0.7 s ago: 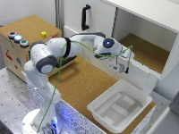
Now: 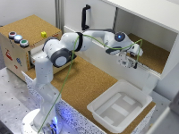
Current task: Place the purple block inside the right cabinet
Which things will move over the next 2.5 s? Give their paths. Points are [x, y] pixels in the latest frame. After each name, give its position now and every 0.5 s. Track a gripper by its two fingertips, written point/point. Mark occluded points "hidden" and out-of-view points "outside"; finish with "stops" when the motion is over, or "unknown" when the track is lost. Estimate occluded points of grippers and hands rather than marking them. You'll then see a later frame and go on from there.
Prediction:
gripper: [134, 53]/[131, 52] [136, 52]/[130, 50] [135, 50]/[125, 47] [127, 58]/[117, 54] [115, 63]/[105, 60] [102, 62]/[92, 60]

